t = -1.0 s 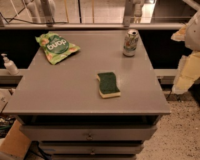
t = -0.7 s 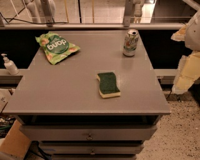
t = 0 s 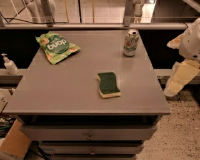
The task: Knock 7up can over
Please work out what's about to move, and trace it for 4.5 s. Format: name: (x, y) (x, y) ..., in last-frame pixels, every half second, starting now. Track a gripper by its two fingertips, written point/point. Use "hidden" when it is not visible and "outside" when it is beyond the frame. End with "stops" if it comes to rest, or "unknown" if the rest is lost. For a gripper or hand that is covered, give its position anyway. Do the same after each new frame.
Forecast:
7up can: (131, 43) (131, 43) (131, 43) (131, 43) (131, 43) (131, 43) (130, 43) (124, 46) (109, 55) (107, 56)
robot gripper: (167, 94)/(168, 45) (155, 87)/(163, 46) (146, 75)/(160, 41) (140, 69)/(155, 41) (134, 62)/(150, 40) (129, 57)/(144, 39) (125, 55)/(137, 35) (122, 54)/(131, 33) (122, 54)/(127, 32) (122, 56)/(125, 33)

